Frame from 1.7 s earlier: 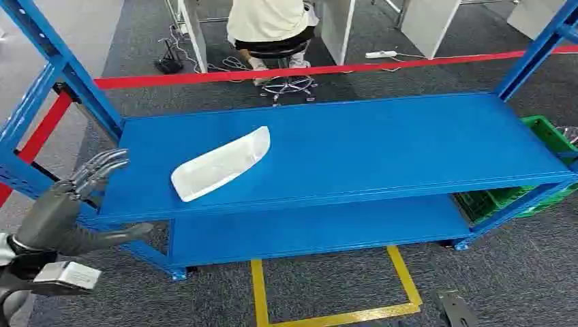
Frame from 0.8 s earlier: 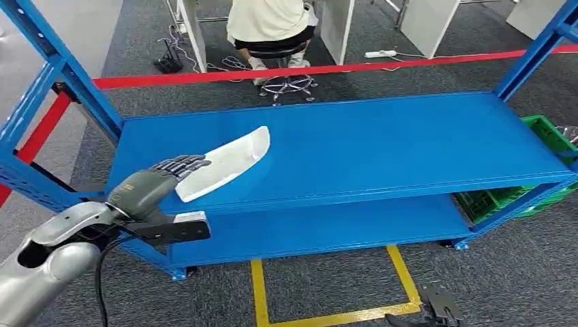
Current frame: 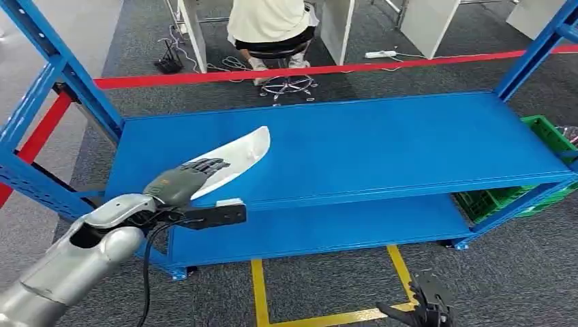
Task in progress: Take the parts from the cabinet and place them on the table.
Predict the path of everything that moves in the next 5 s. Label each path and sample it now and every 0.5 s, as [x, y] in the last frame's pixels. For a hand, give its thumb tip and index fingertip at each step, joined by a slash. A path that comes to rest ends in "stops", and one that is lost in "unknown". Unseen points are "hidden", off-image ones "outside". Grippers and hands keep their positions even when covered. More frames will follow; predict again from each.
white curved plastic cover: [221, 165] [221, 165] [221, 165] [221, 165] [221, 165] [221, 165] [220, 163] [219, 161] [223, 155] [219, 154] [208, 153]
left robot hand: [215, 210]/[229, 164] [211, 208]/[223, 166] [207, 206]/[216, 167] [204, 203]/[210, 169] [202, 200]/[210, 172] [201, 196]/[210, 175] [203, 191]/[207, 179] [206, 189]/[209, 177] [209, 189]/[210, 173] [197, 204]/[194, 186] [186, 208]/[184, 191]
right robot hand: [377, 305]/[413, 281] [376, 307]/[410, 281] [374, 309]/[408, 282] [372, 311]/[405, 282] [370, 313]/[403, 284] [369, 316]/[401, 285] [367, 319]/[398, 289] [367, 321]/[399, 291] [373, 318]/[406, 289] [394, 303]/[431, 277] [401, 293]/[437, 265]

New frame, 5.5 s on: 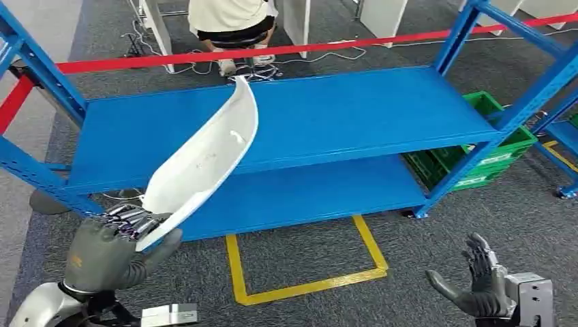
white curved plastic cover: [202, 164] [207, 165] [211, 167] [227, 175] [242, 176] [247, 177] [252, 178] [263, 180] [274, 185] [284, 190] [289, 194]
left robot hand: [179, 232]/[171, 215] [185, 233]/[174, 216] [190, 234]/[177, 217] [200, 241]/[189, 223] [210, 243]/[201, 225] [213, 243]/[205, 225] [215, 243]/[208, 225] [222, 246]/[217, 227] [226, 250]/[225, 231] [231, 255]/[233, 236] [233, 259]/[236, 239]
right robot hand: [428, 273]/[472, 235] [444, 270]/[496, 233] [452, 270]/[508, 235] [460, 272]/[517, 239] [463, 276]/[522, 241] [463, 277]/[522, 242] [464, 275]/[523, 241] [466, 273]/[526, 242] [468, 274]/[530, 244] [470, 271]/[534, 243] [467, 267]/[529, 239]

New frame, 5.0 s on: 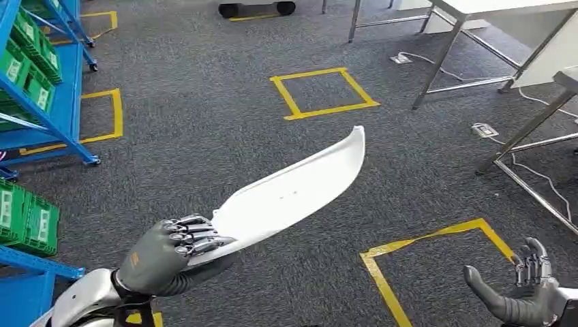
white curved plastic cover: [289, 194] [295, 200] [286, 193] [289, 194] [309, 201] [321, 204] [325, 207] [328, 210] [334, 215] [342, 222] [337, 216]
left robot hand: [233, 259]/[236, 239] [238, 263]/[241, 246] [230, 257]/[232, 239] [230, 256]/[230, 238] [242, 262]/[241, 243] [249, 264]/[248, 245] [248, 266]/[249, 248] [248, 267]/[249, 250] [250, 269]/[253, 252] [255, 270]/[258, 254] [258, 268]/[262, 251]
right robot hand: [467, 267]/[529, 239] [465, 266]/[527, 236] [498, 299]/[552, 289] [518, 320]/[567, 321] outside outside outside outside outside outside outside

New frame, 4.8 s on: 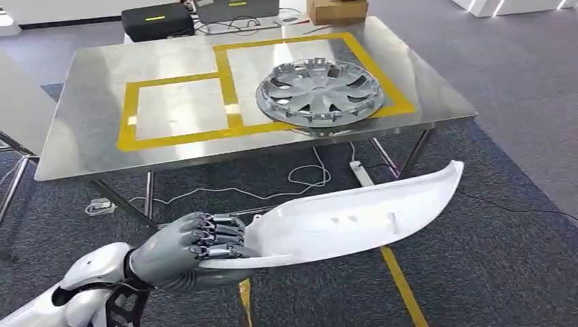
white curved plastic cover: [343, 223] [330, 212] [302, 201] [247, 180] [192, 159] [182, 166] [172, 174] [172, 176] [185, 165] [225, 152] [274, 131]
left robot hand: [256, 270]/[259, 255] [258, 267]/[261, 247] [245, 255]/[244, 234] [217, 225]/[212, 206] [190, 196]/[179, 178] [182, 202]/[165, 171] [175, 209]/[151, 164] [148, 220]/[125, 166] [59, 239]/[46, 199] [20, 254]/[4, 238] [33, 264]/[8, 247]

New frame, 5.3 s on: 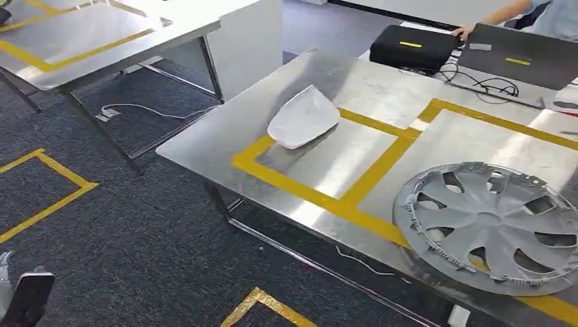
white curved plastic cover: [303, 118] [308, 104] [359, 89] [414, 83] [493, 87] [558, 104] hidden hidden hidden hidden hidden
left robot hand: [42, 270]/[11, 252] [66, 264]/[41, 245] [70, 269]/[47, 257] outside outside outside outside outside outside outside outside
right robot hand: outside outside outside outside [495, 326]/[517, 296] [502, 326]/[525, 285] [499, 326]/[521, 285] [504, 326]/[527, 287] [513, 326]/[537, 291] [532, 326]/[555, 307] [529, 326]/[552, 307]

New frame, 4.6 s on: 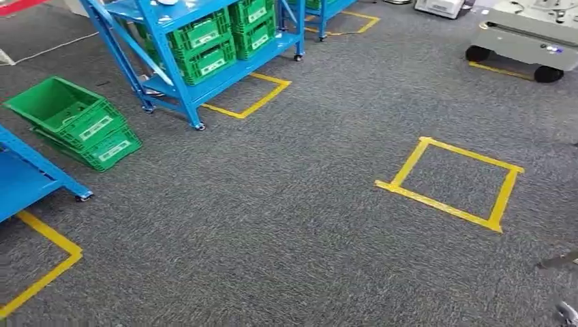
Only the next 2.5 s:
right robot hand: [540, 326]/[562, 313] [527, 326]/[550, 306] [524, 326]/[547, 305] [522, 326]/[544, 307] [529, 326]/[552, 314] [522, 326]/[542, 310]

